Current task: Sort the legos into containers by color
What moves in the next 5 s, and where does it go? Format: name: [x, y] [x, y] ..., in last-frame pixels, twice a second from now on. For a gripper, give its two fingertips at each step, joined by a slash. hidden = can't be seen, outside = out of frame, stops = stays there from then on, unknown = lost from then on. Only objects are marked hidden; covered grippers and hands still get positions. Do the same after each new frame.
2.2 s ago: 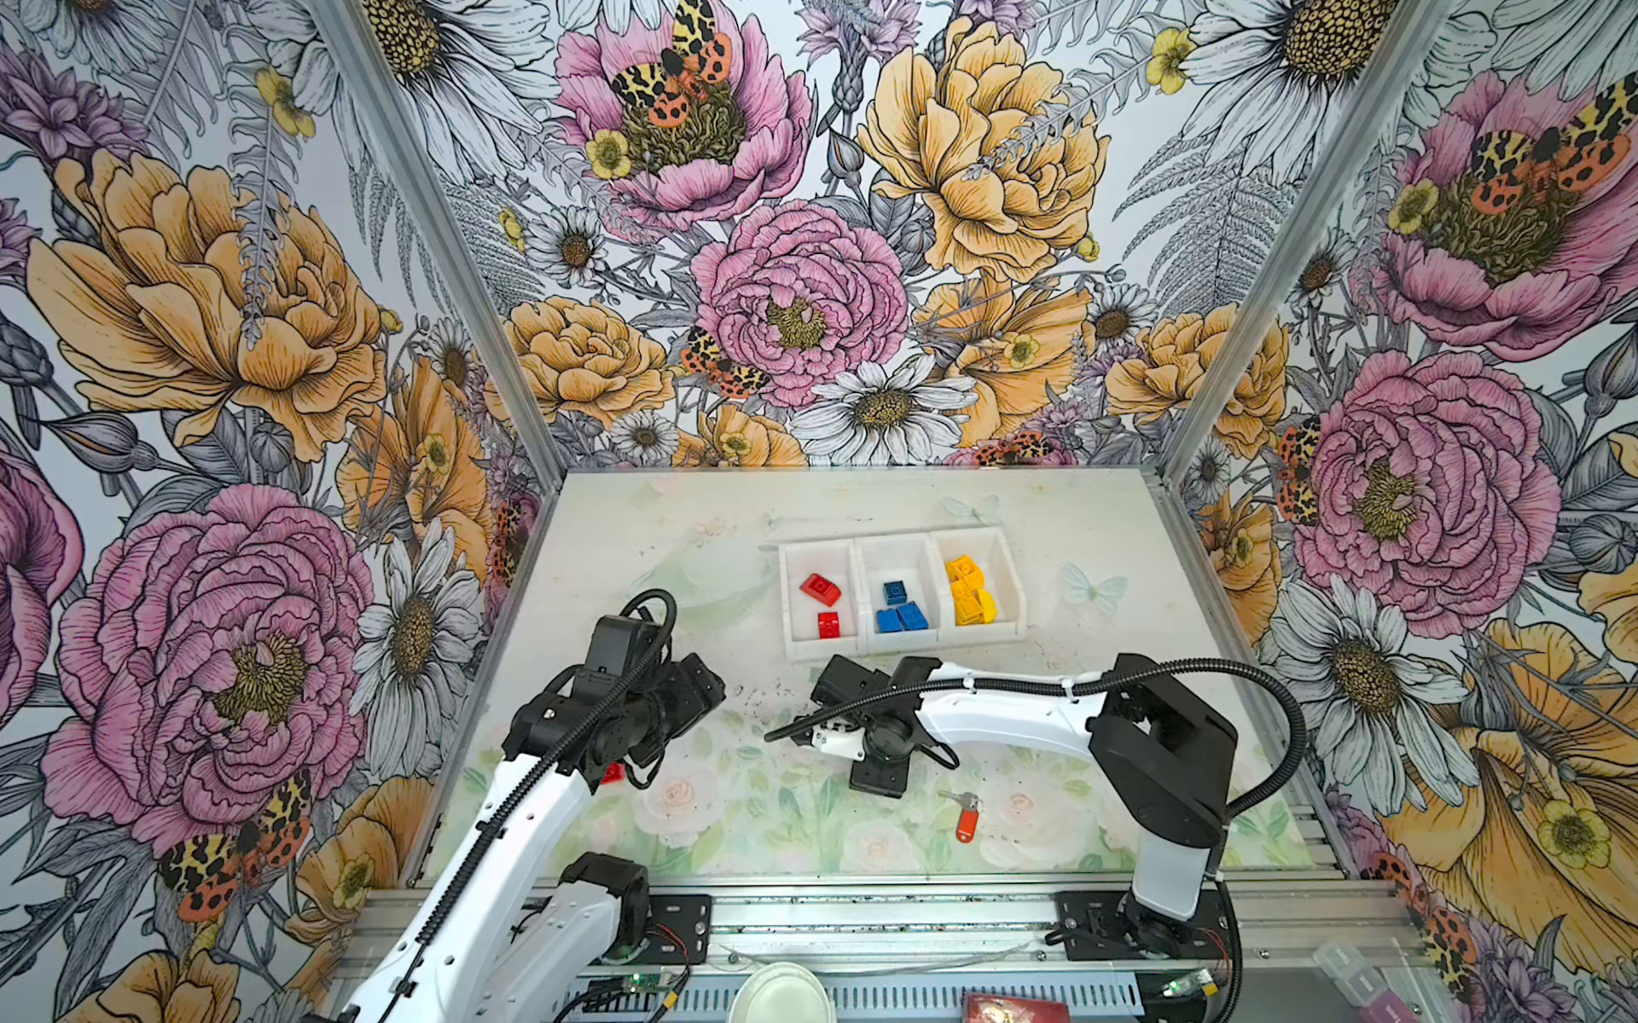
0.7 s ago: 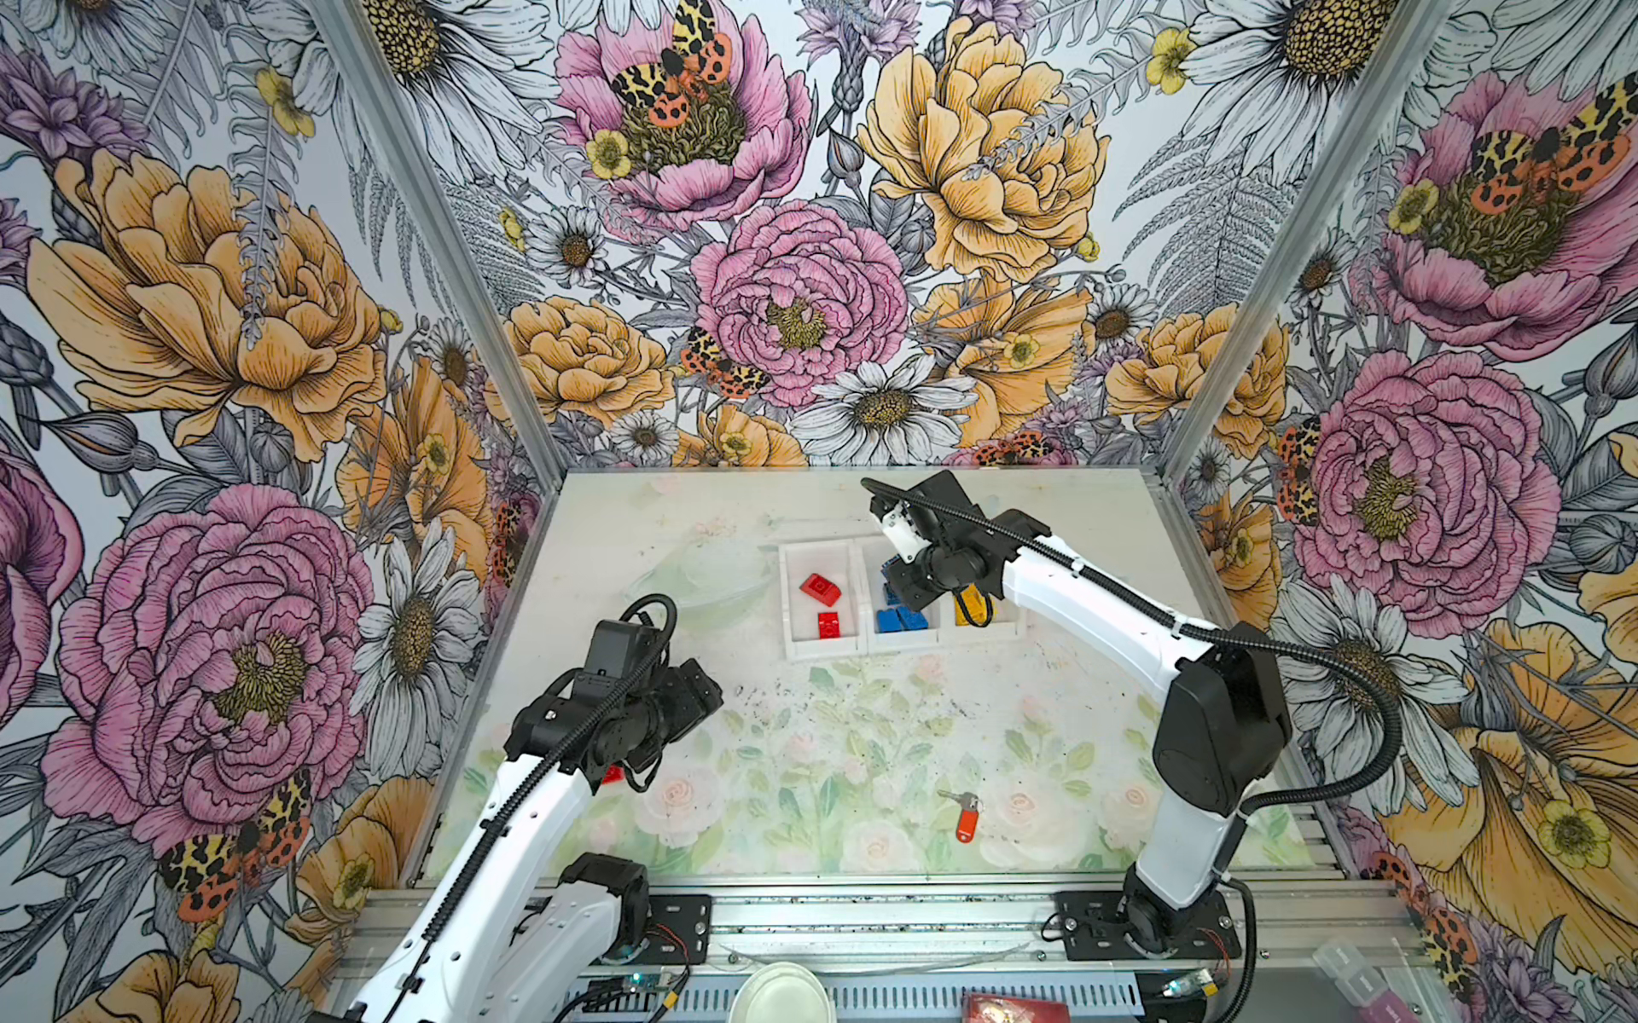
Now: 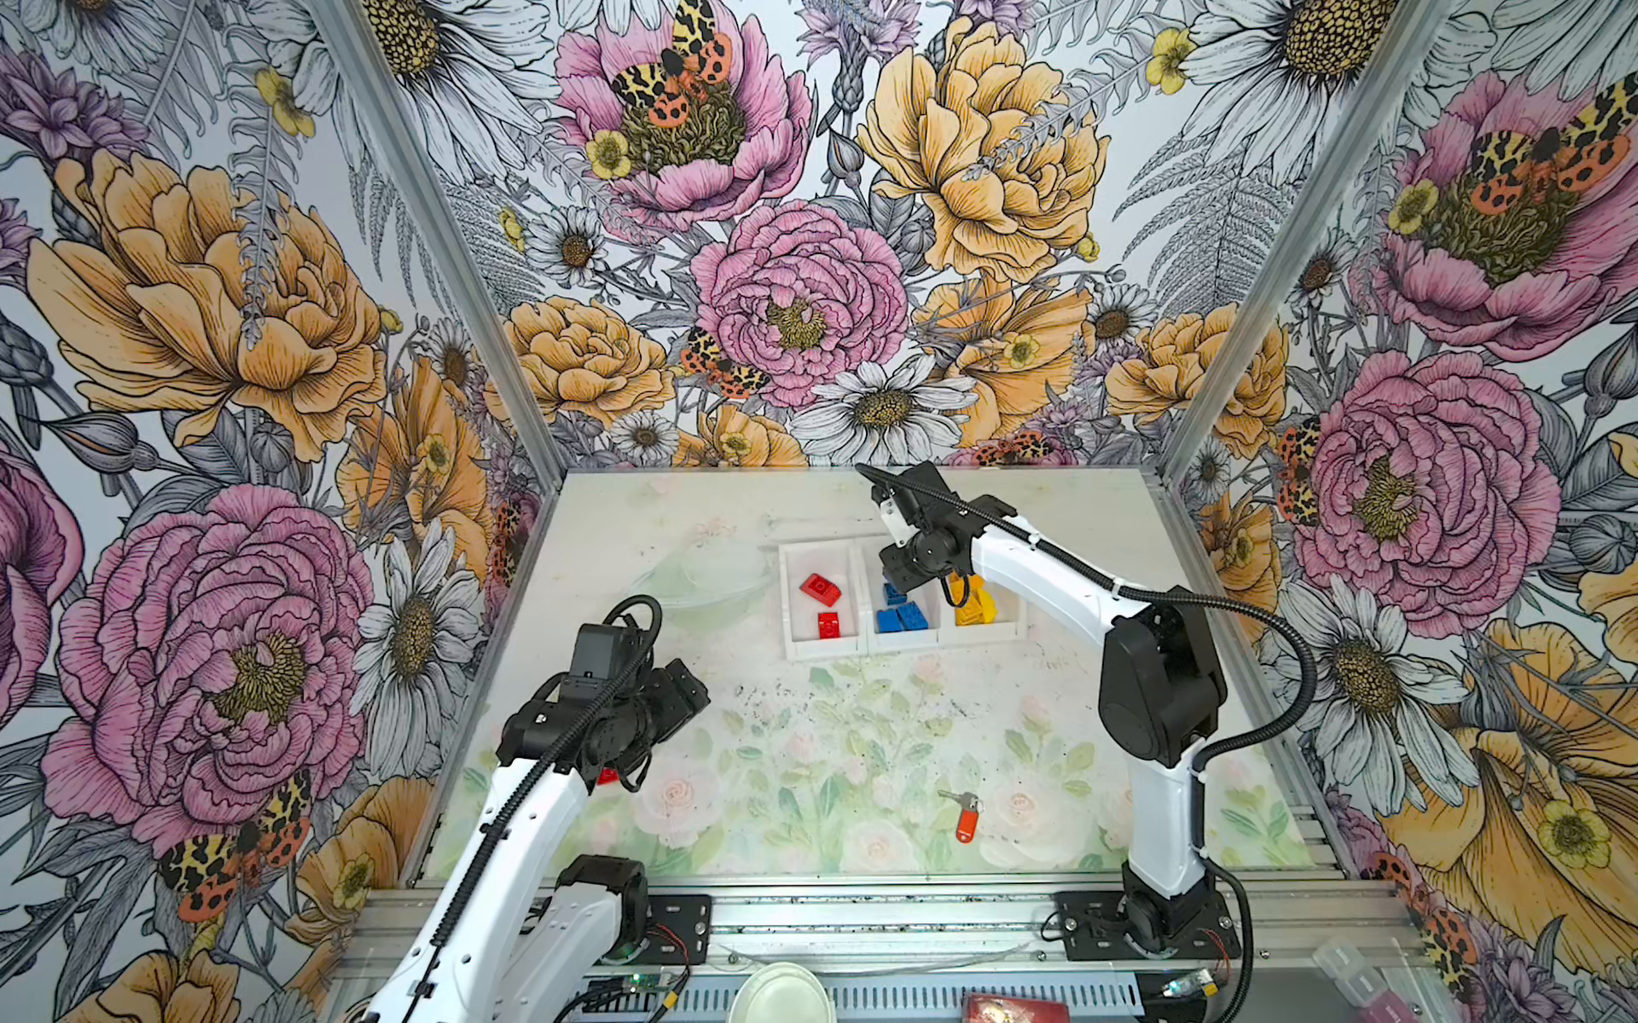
left gripper: [665, 685]/[696, 714] [658, 688]/[688, 716] [634, 703]/[666, 729] [607, 724]/[640, 746] [601, 743]/[634, 764] [600, 752]/[630, 771] [601, 760]/[626, 776] [640, 720]/[661, 729] [695, 661]/[715, 663] [742, 618]/[762, 618] [779, 594]/[799, 594]
right gripper: [896, 593]/[888, 578] [898, 596]/[883, 568] [902, 602]/[887, 573] [906, 615]/[892, 584] [916, 624]/[907, 594] [931, 624]/[923, 595] [942, 625]/[936, 597] [950, 631]/[945, 603] [962, 637]/[961, 611] [974, 645]/[975, 620] [983, 652]/[985, 627]

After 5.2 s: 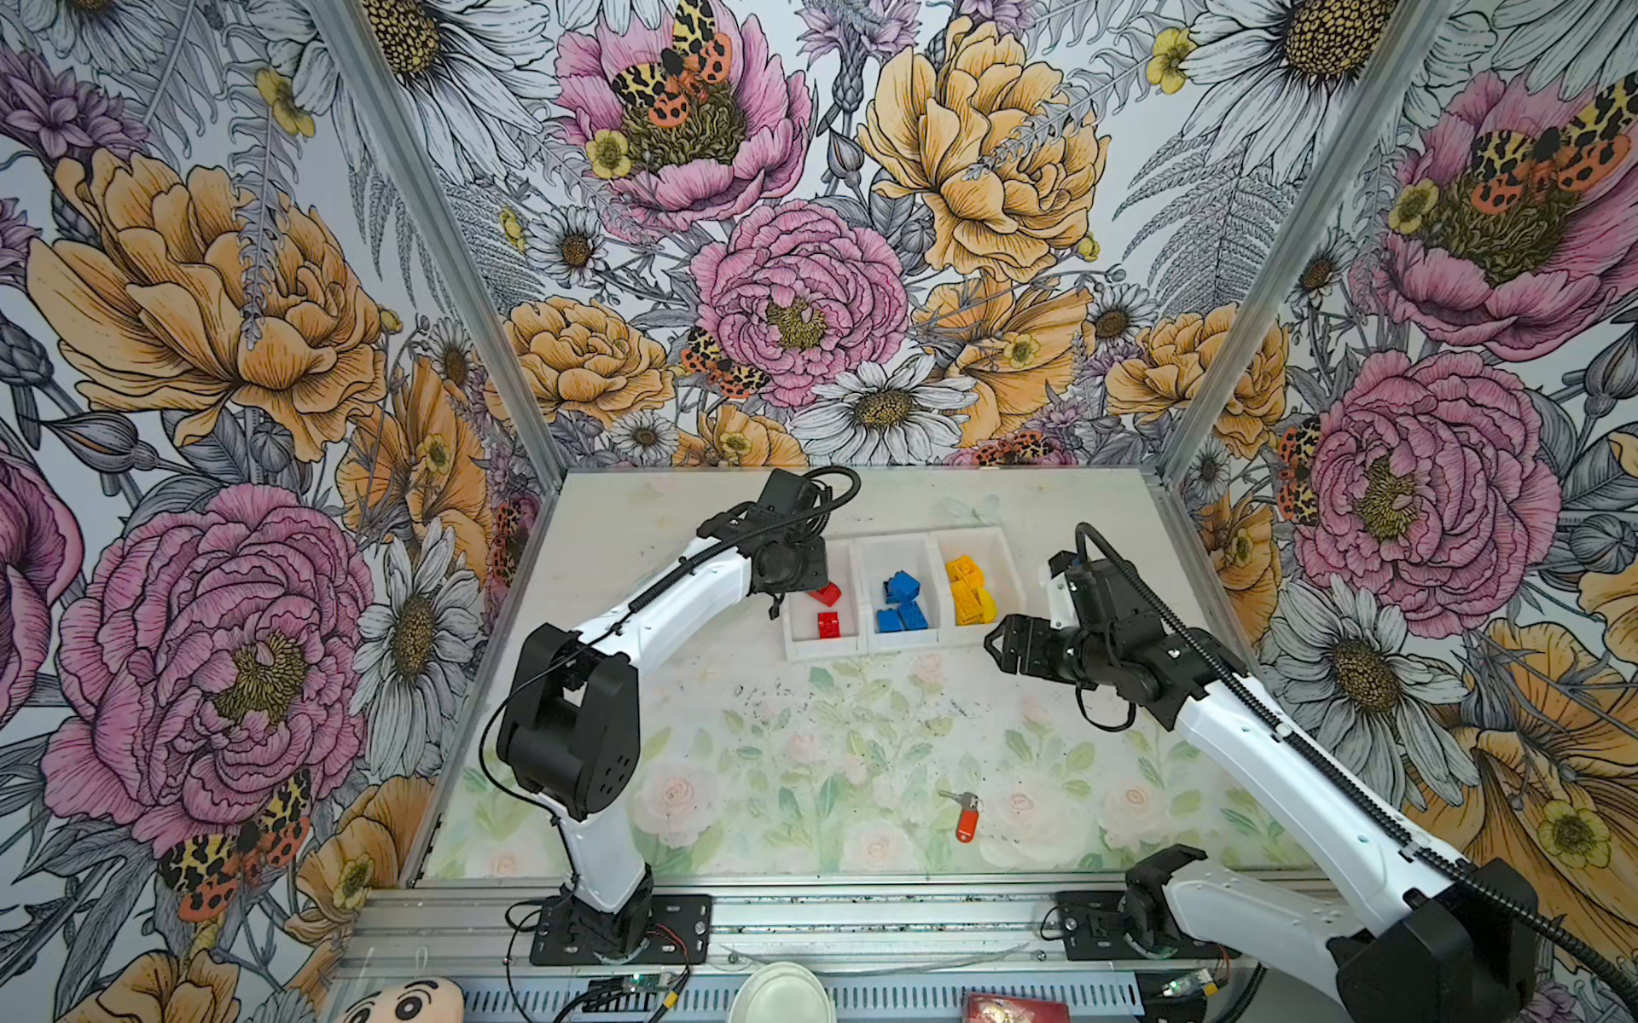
left gripper: [791, 586]/[811, 586] [809, 593]/[829, 593] [806, 591]/[847, 591] [769, 604]/[809, 601] [705, 629]/[745, 620] [649, 637]/[704, 631] [626, 612]/[691, 603] [608, 595]/[685, 583] [583, 603]/[673, 580] [577, 615]/[671, 587] [578, 621]/[673, 591]
right gripper: [985, 655]/[988, 629] [983, 652]/[985, 627] [978, 652]/[980, 627] [966, 637]/[969, 612] [970, 617]/[973, 591] [1010, 591]/[1008, 565] [1039, 582]/[1036, 554] [1053, 600]/[1052, 572] [1062, 617]/[1064, 584] stops

